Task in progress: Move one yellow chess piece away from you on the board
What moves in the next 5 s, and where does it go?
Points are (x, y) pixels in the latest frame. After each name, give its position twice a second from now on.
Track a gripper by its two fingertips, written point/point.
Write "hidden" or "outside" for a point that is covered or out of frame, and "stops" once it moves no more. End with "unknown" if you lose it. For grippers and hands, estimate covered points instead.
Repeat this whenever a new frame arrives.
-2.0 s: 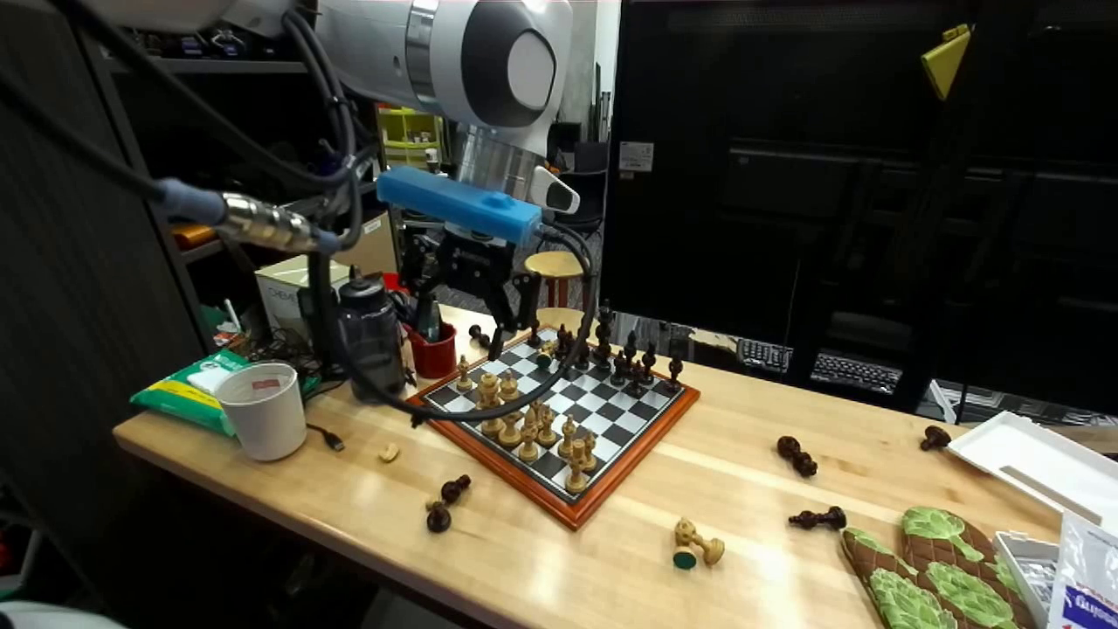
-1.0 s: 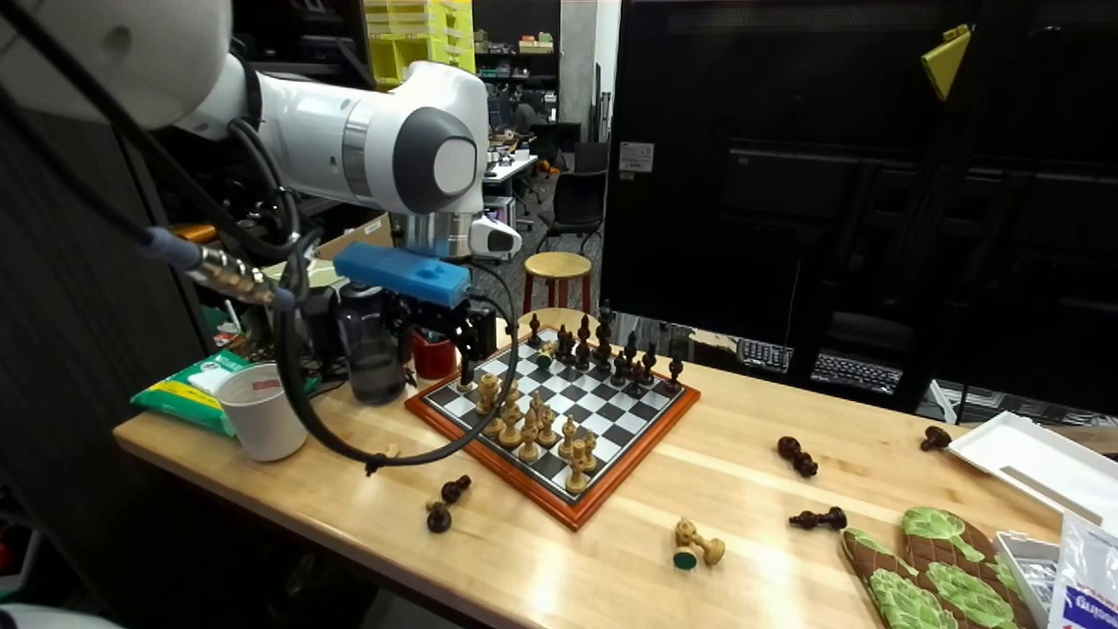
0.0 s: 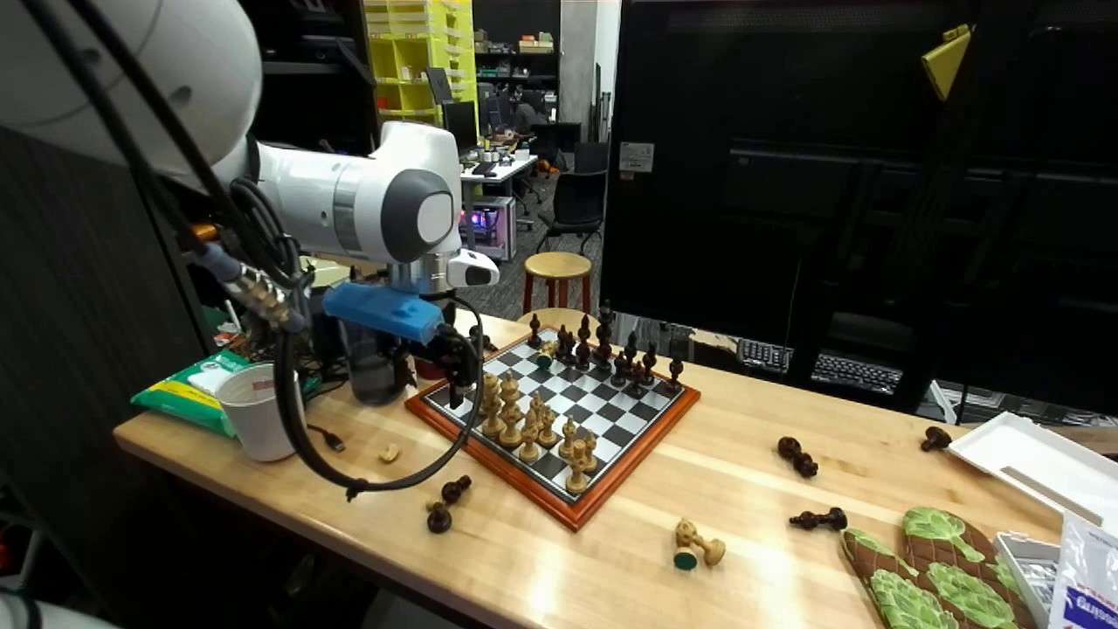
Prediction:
gripper: (455, 406)/(405, 389) (458, 409)/(410, 392) (455, 408)/(409, 392) (440, 409)/(400, 395) (430, 408)/(417, 405) (434, 410)/(433, 410) (442, 413)/(442, 413) (451, 408)/(451, 408) (460, 406)/(459, 406) stops

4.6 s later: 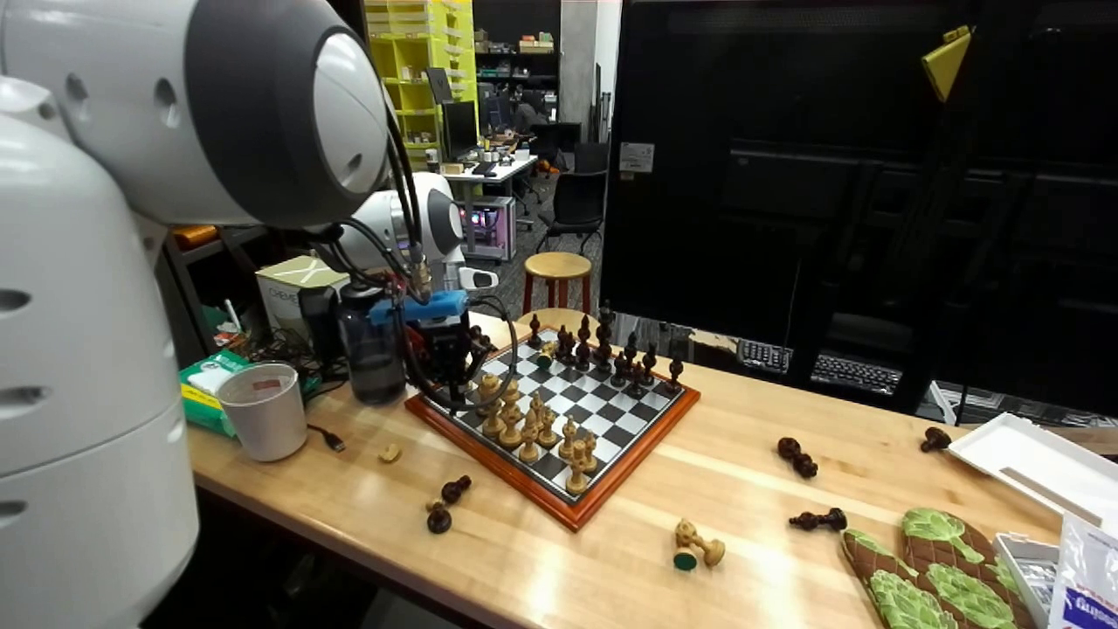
gripper: (461, 408)/(460, 408) (463, 406)/(463, 406) (468, 405)/(467, 405) (472, 403)/(471, 404) (479, 404)/(478, 404) (480, 403)/(479, 403) (480, 403)/(480, 403) (483, 400)/(483, 401) stops

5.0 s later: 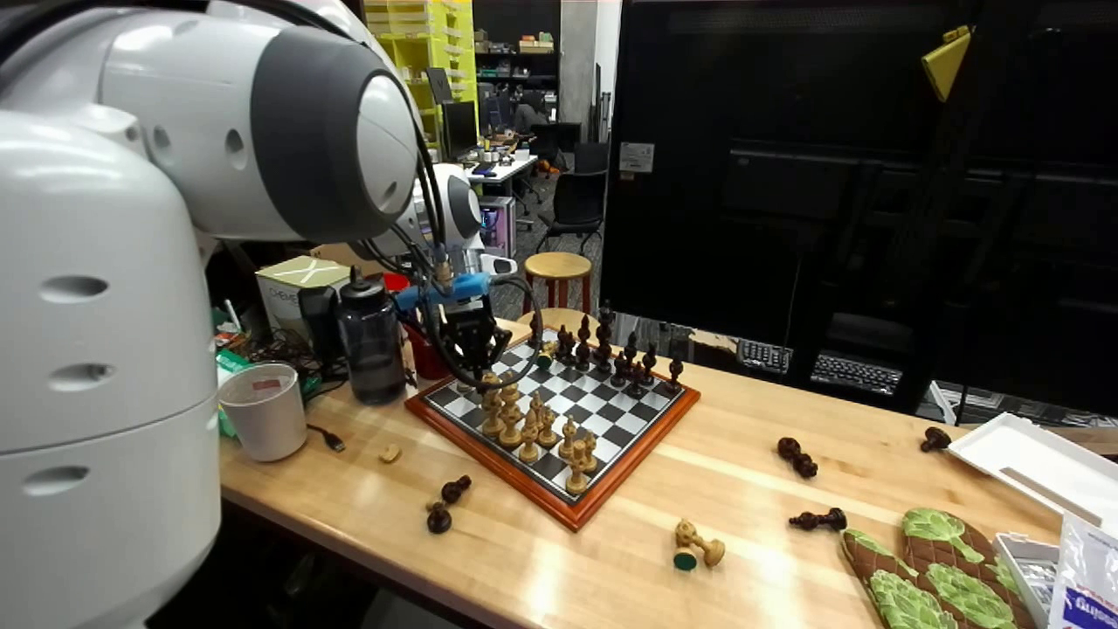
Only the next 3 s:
gripper: (485, 393)/(485, 393) (476, 392)/(476, 392) (455, 372)/(454, 372) (439, 346)/(438, 346) (427, 344)/(426, 344) (429, 337)/(409, 333) (458, 330)/(408, 320)

